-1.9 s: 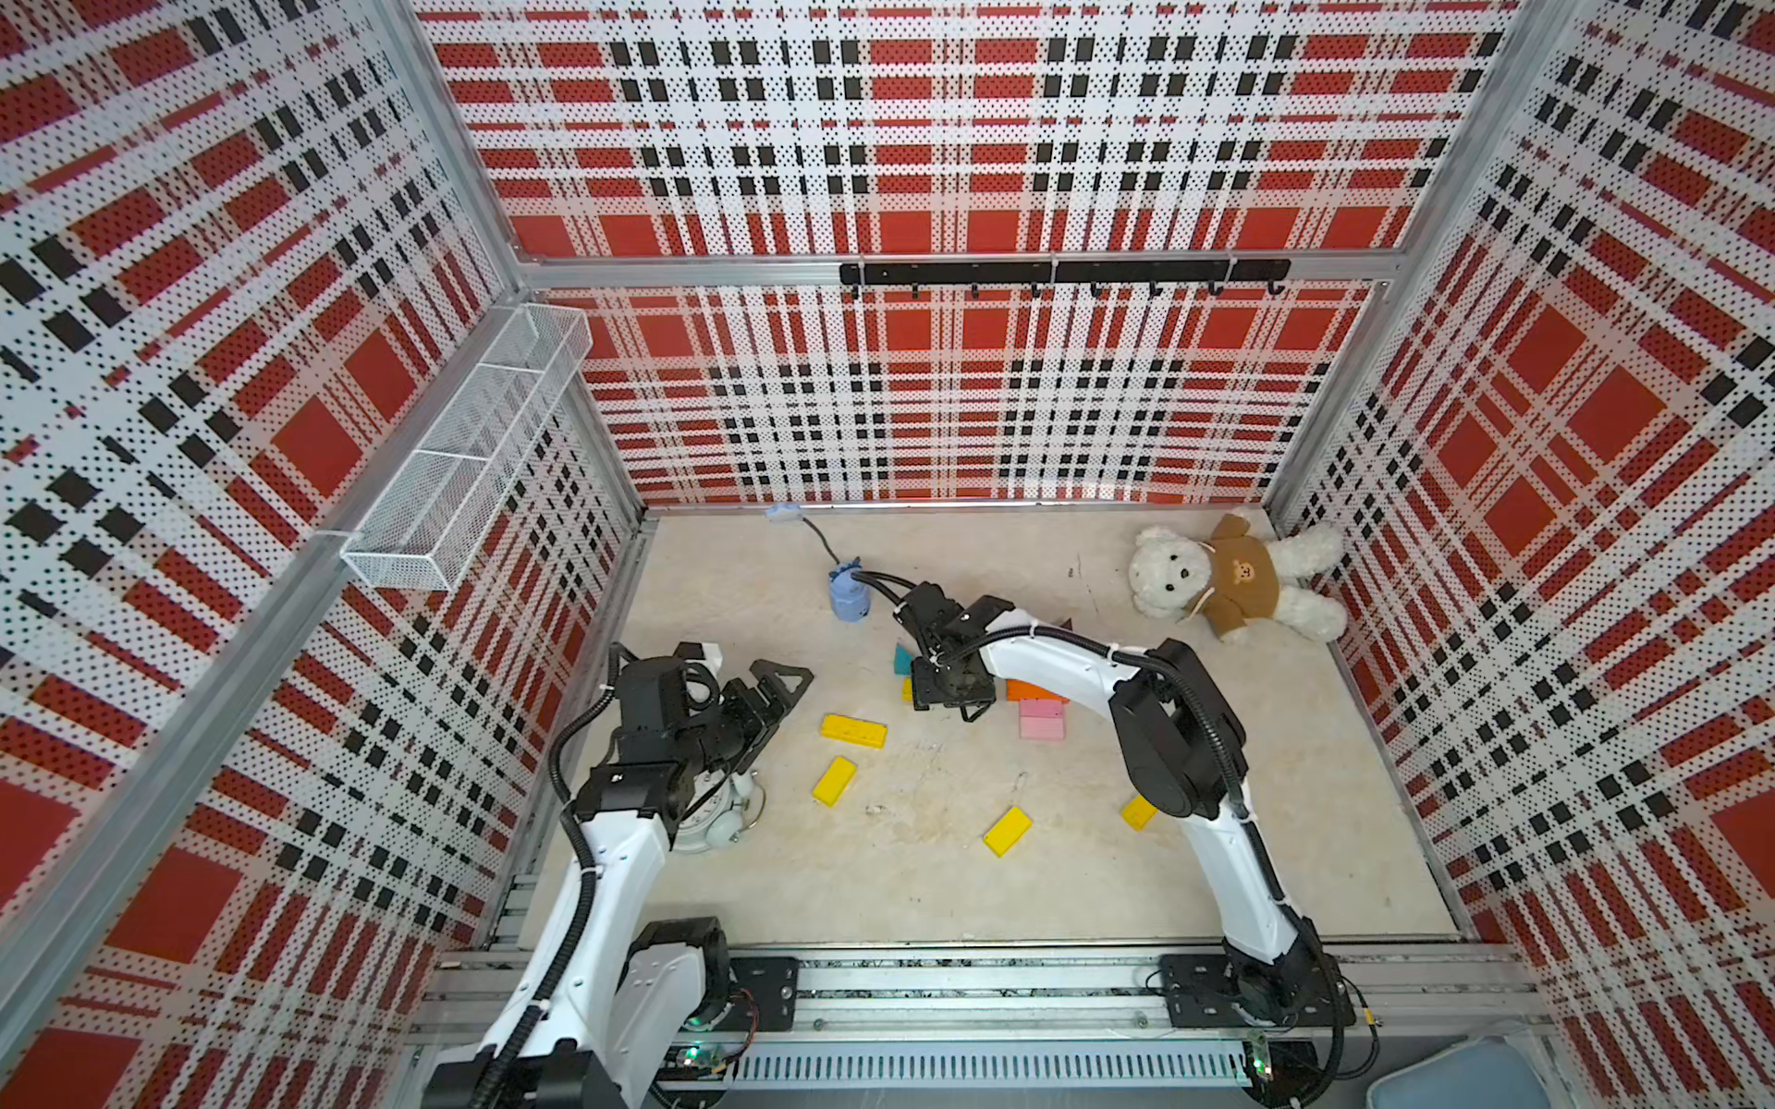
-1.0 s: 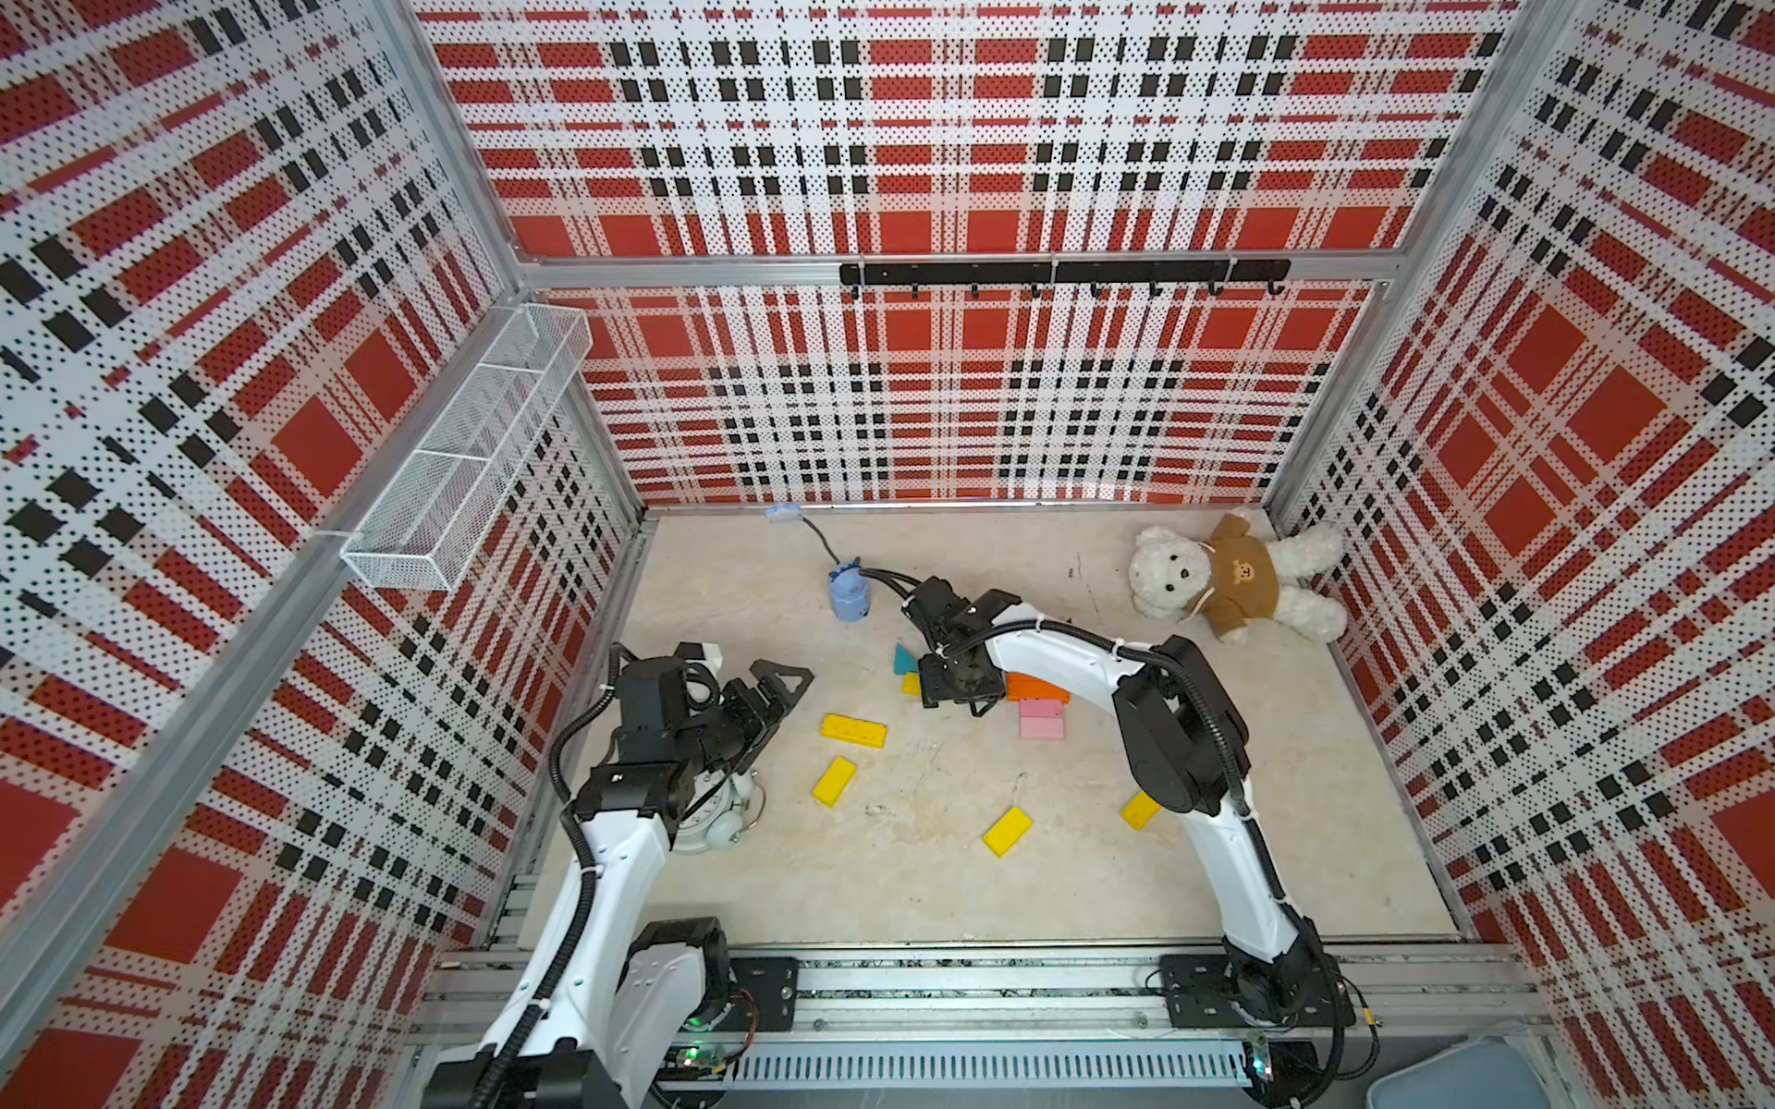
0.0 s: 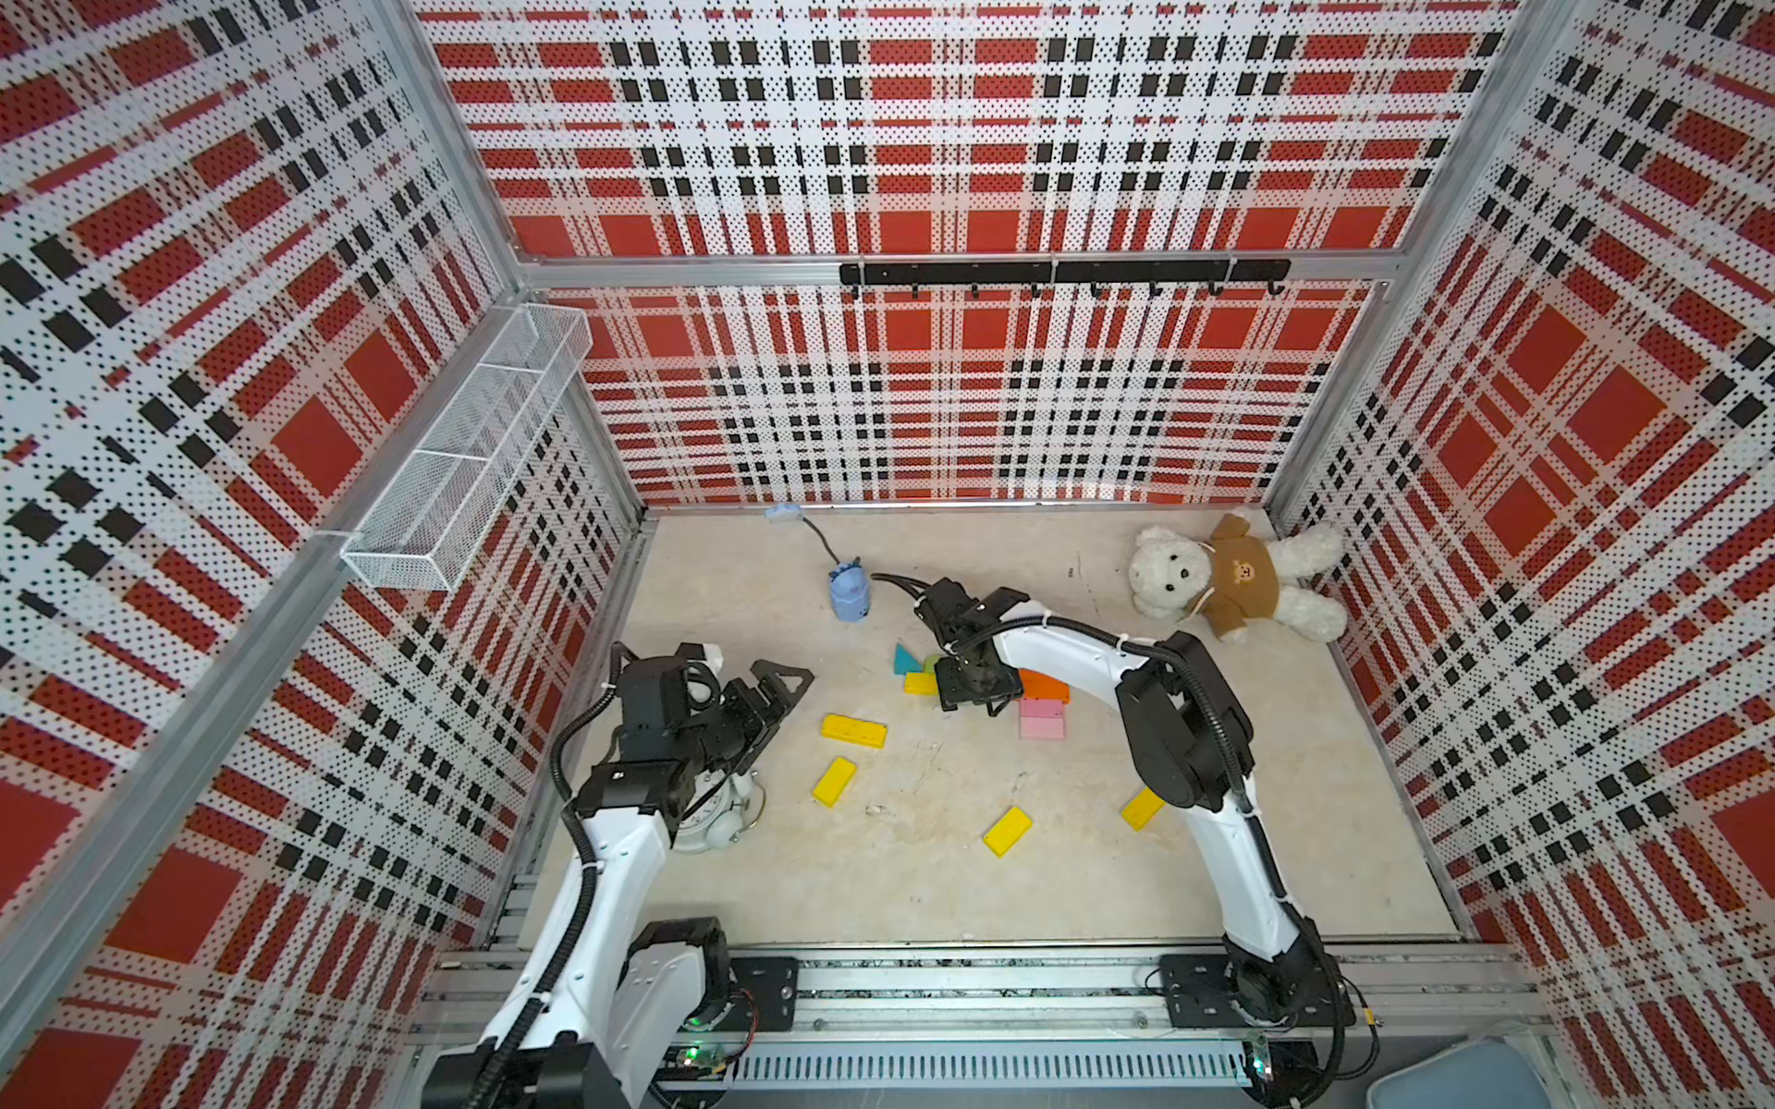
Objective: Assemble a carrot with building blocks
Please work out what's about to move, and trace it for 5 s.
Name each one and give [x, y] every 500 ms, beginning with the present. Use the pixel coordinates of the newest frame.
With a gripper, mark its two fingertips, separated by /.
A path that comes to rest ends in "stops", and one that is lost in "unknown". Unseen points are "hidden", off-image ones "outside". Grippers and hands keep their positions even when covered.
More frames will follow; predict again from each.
robot's left gripper: [776, 722]/[810, 676] [776, 722]/[810, 676] [828, 732]/[873, 696] [833, 729]/[878, 693] [829, 728]/[876, 692] [831, 724]/[877, 688] [868, 737]/[918, 707] [871, 735]/[919, 704] [868, 732]/[917, 702] [818, 714]/[862, 676] [758, 723]/[803, 679]
robot's right gripper: [953, 701]/[997, 693] [958, 709]/[1004, 700] [1106, 769]/[1169, 776] [1087, 807]/[1145, 823] [1056, 777]/[1111, 789] [1100, 763]/[1172, 773] [1105, 783]/[1177, 796] [1102, 786]/[1169, 797] [1105, 783]/[1170, 794] [1074, 766]/[1140, 772] [966, 753]/[1031, 750]

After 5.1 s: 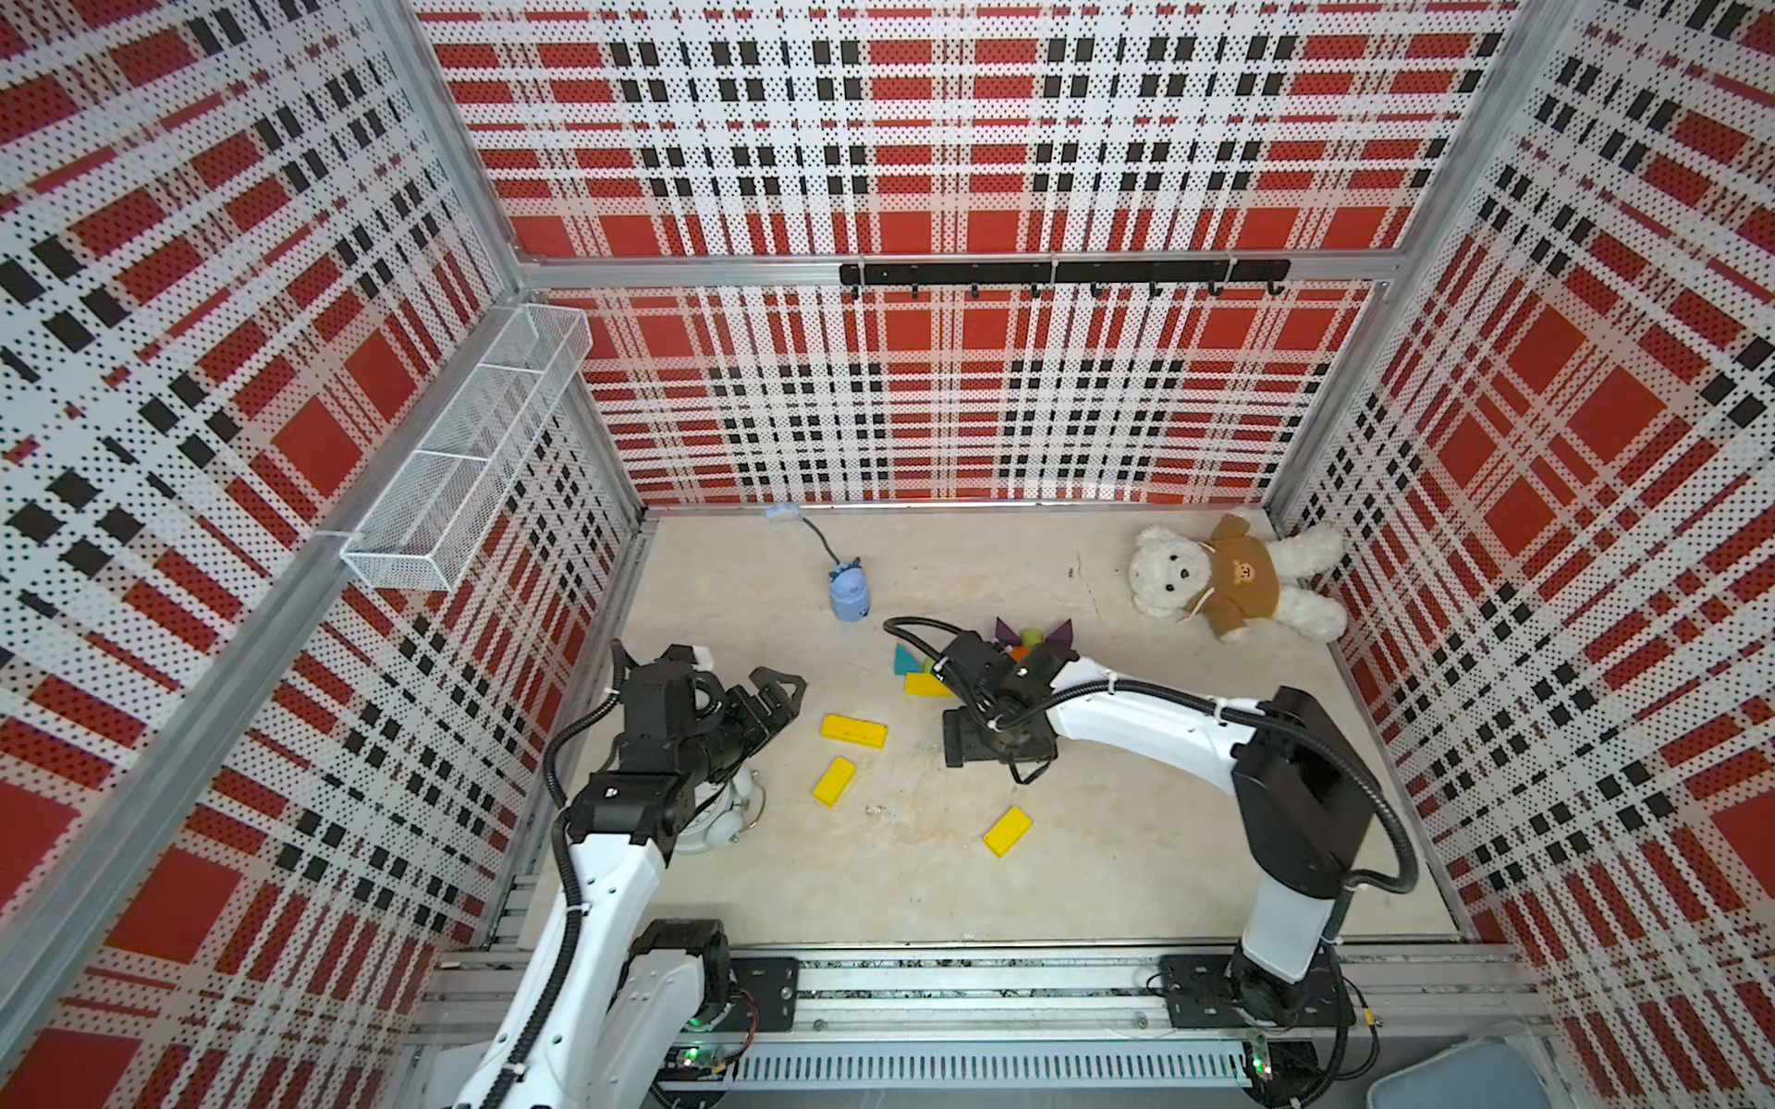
robot's right gripper: [958, 750]/[1022, 747] [911, 720]/[972, 719] [907, 716]/[967, 717] [905, 710]/[964, 711] [900, 705]/[964, 708] [905, 707]/[968, 710] [909, 705]/[970, 708] [904, 701]/[967, 705] [903, 699]/[967, 703] [916, 697]/[982, 695] [925, 717]/[989, 711]

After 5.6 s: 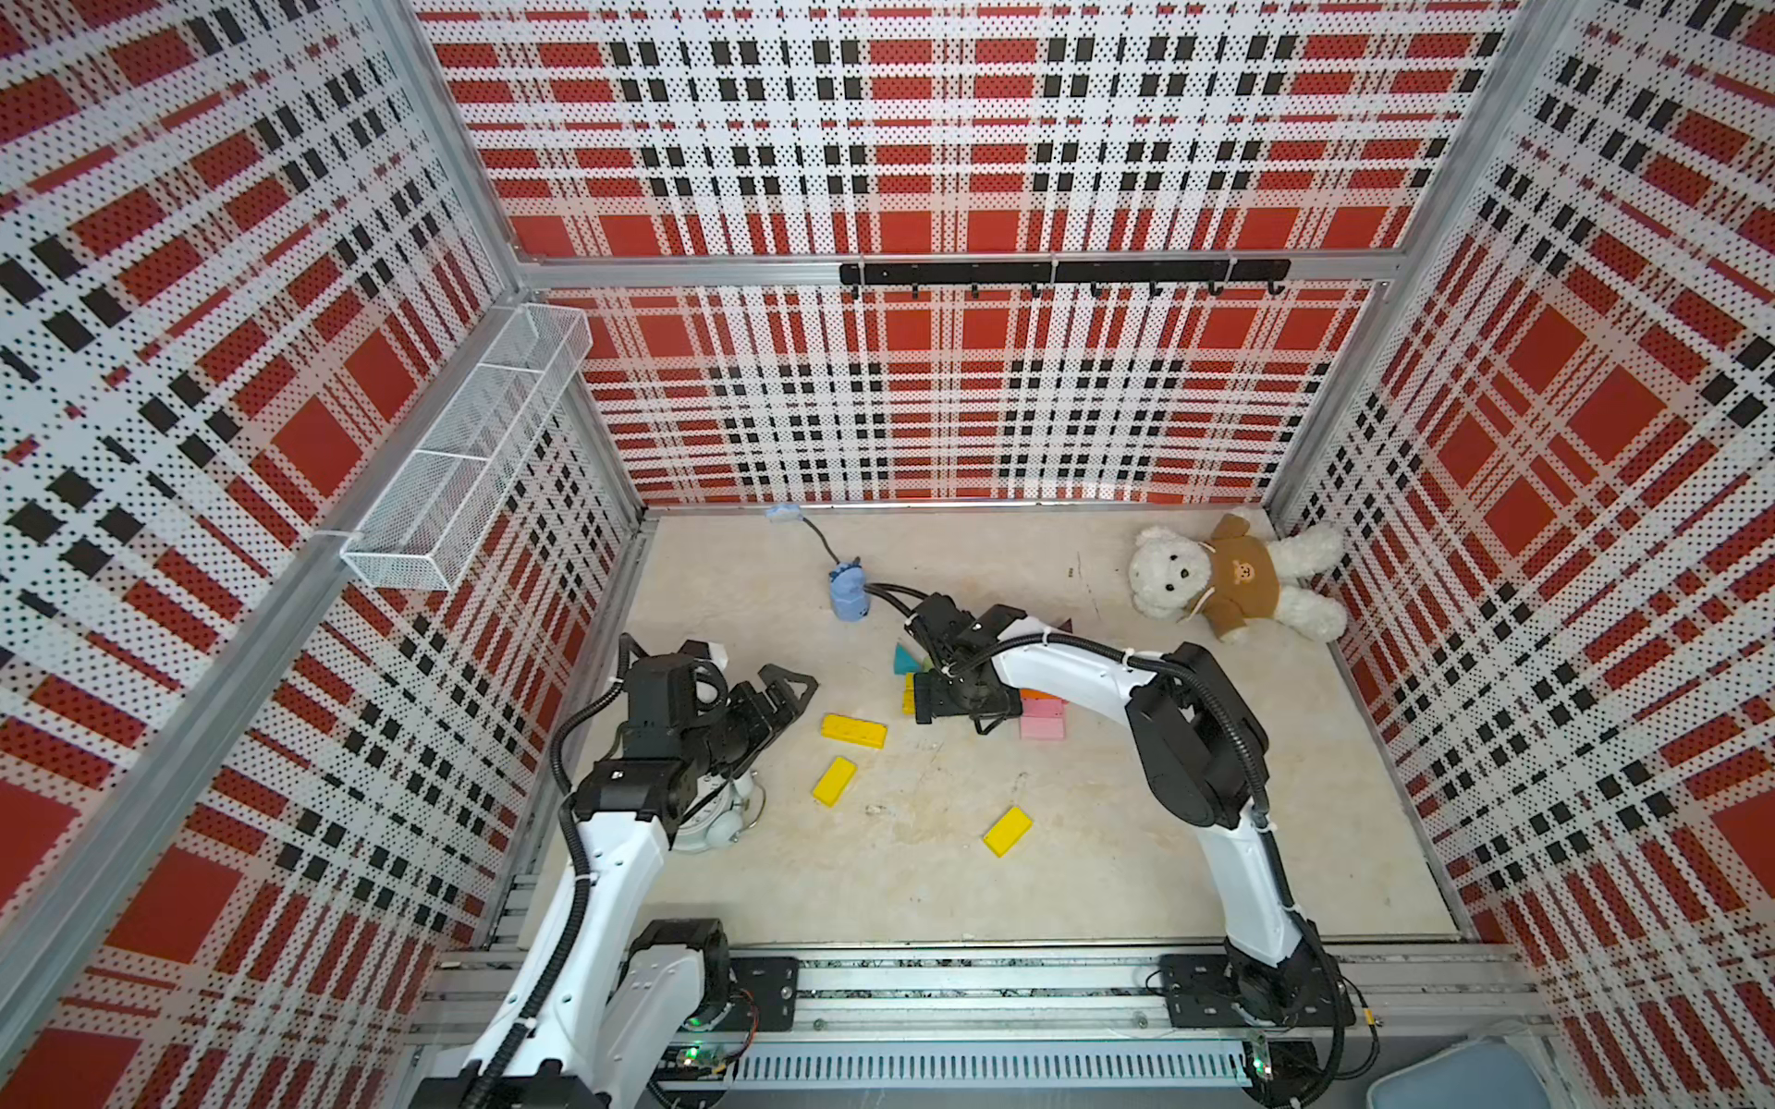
long yellow block: [854, 729] [854, 729] hidden [854, 729] [854, 729] [853, 731] hidden hidden [933, 728] stops
robot's left gripper: [773, 726]/[815, 683] [762, 726]/[810, 685] [811, 672]/[886, 676] [820, 727]/[887, 747] [825, 724]/[890, 738] [823, 722]/[887, 738] [827, 726]/[887, 742] [892, 720]/[958, 730] stops
robot's right gripper: [928, 713]/[993, 709] [936, 711]/[1002, 704] [1027, 619]/[1090, 614] [1026, 649]/[1089, 644] [1025, 654]/[1087, 648] [1024, 650]/[1086, 644] [1024, 651]/[1085, 645] [1037, 649]/[1100, 647] stops

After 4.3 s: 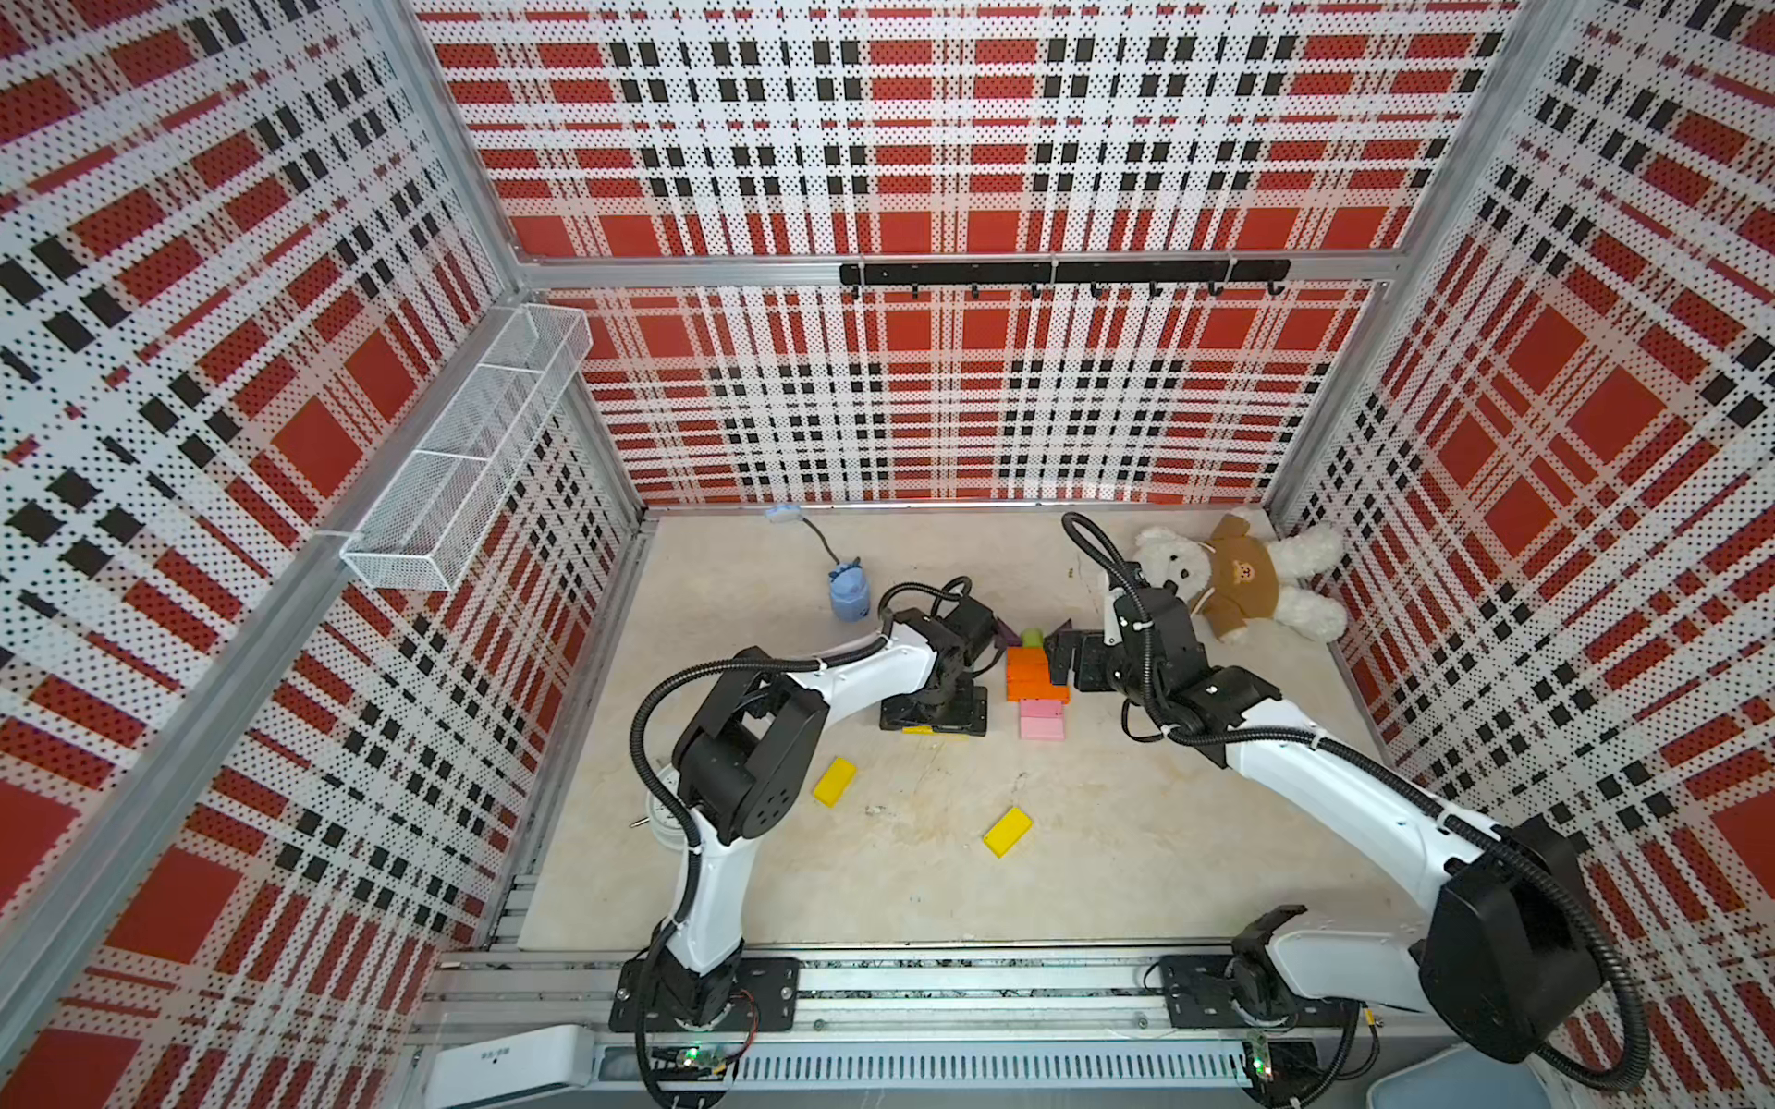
robot's left gripper: [903, 724]/[969, 727] [902, 723]/[967, 725] [904, 720]/[971, 723] [904, 720]/[970, 724] [902, 712]/[970, 717] [824, 739]/[897, 722] [814, 811]/[864, 762] [812, 805]/[858, 751] [815, 812]/[854, 769] [821, 806]/[858, 772] [895, 762]/[945, 756]

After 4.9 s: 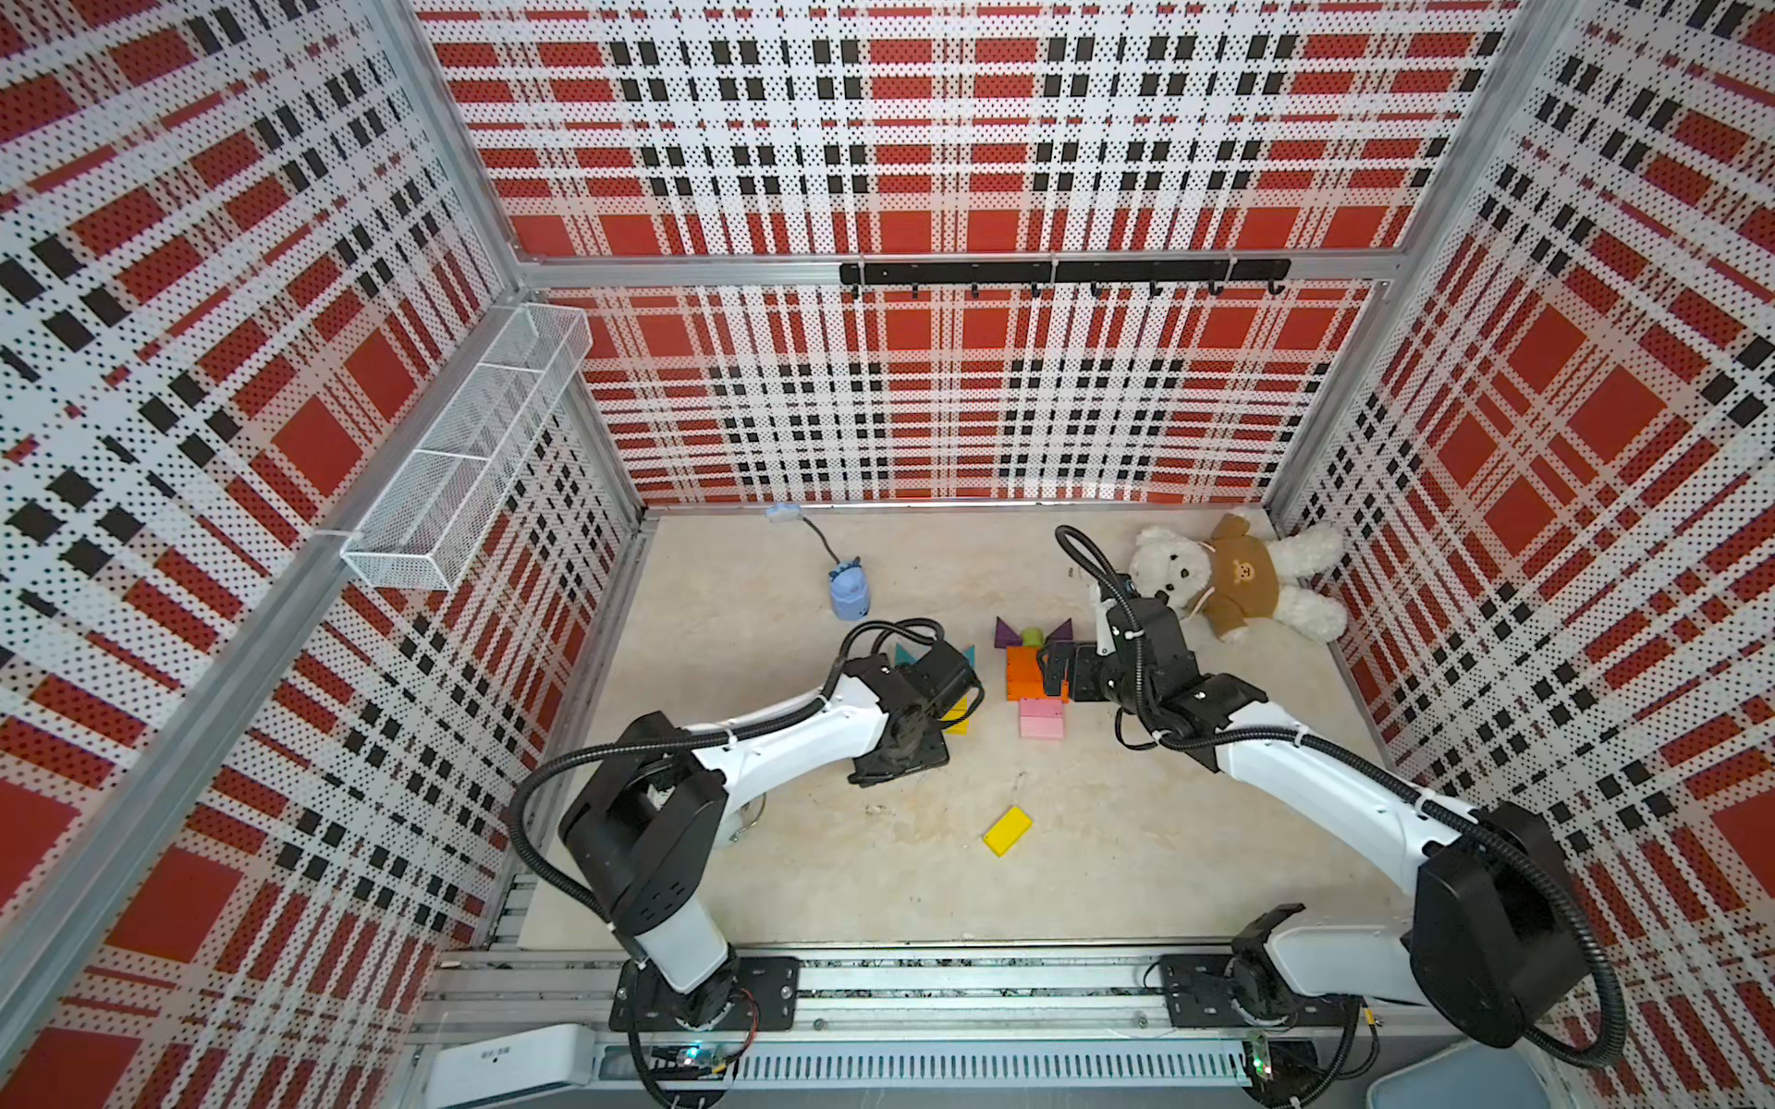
short yellow block: hidden [946, 801] hidden hidden [935, 793] hidden hidden [929, 776] [929, 771] [929, 751] [929, 743]
robot's left gripper: [876, 768]/[925, 755] [916, 757]/[965, 767] [905, 826]/[975, 814] [883, 838]/[946, 816] [861, 815]/[923, 798] [891, 769]/[964, 783] [902, 762]/[959, 786] [906, 773]/[953, 792] [911, 765]/[955, 778] [909, 740]/[955, 747] [910, 745]/[954, 750]

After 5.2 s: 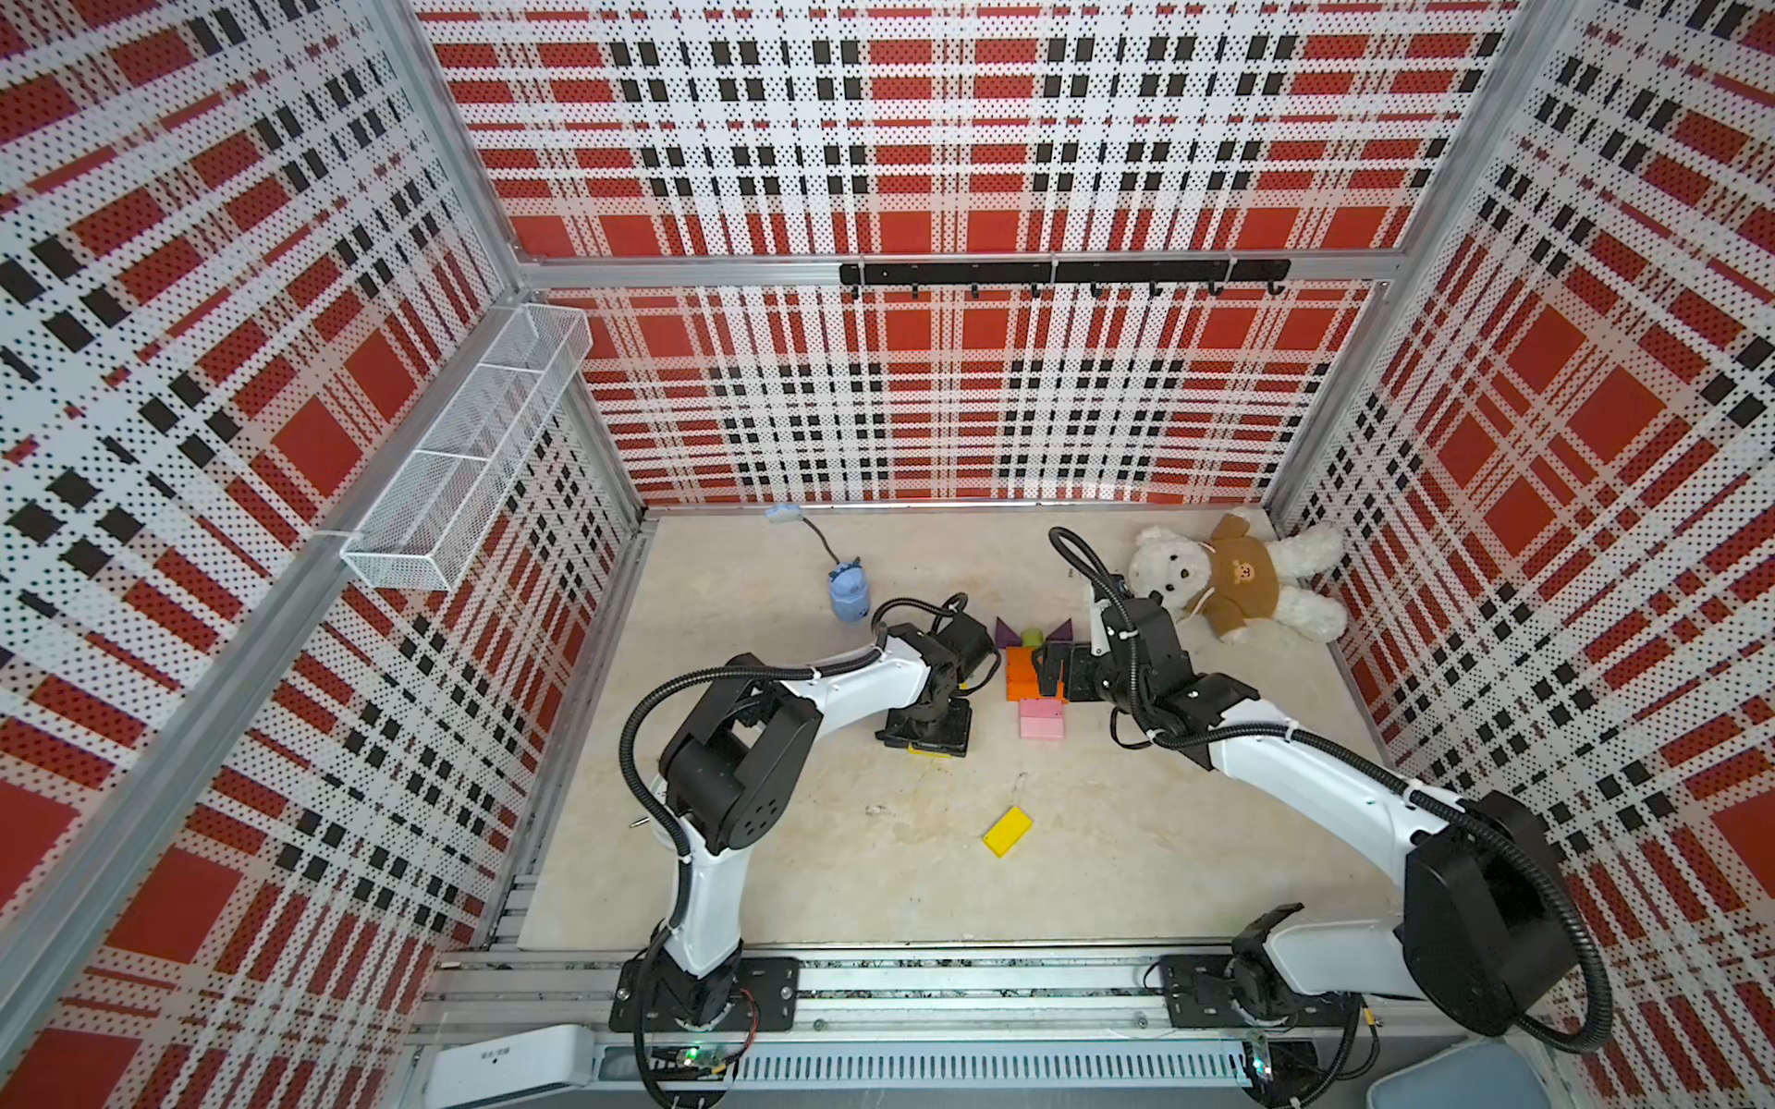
robot's left gripper: [909, 743]/[954, 748] [905, 741]/[952, 745] [901, 739]/[957, 746] [888, 734]/[953, 742] [836, 714]/[907, 703] [818, 596]/[870, 562] [804, 621]/[850, 582] stops
robot's right gripper: [1033, 656]/[1095, 655] [1033, 656]/[1095, 655] [1031, 657]/[1094, 655] [1030, 658]/[1093, 656] [1015, 667]/[1070, 659] [988, 825]/[1040, 784] [989, 860]/[1033, 817] [994, 842]/[1027, 815] [946, 790]/[986, 778] [918, 773]/[960, 767] [910, 769]/[951, 764]

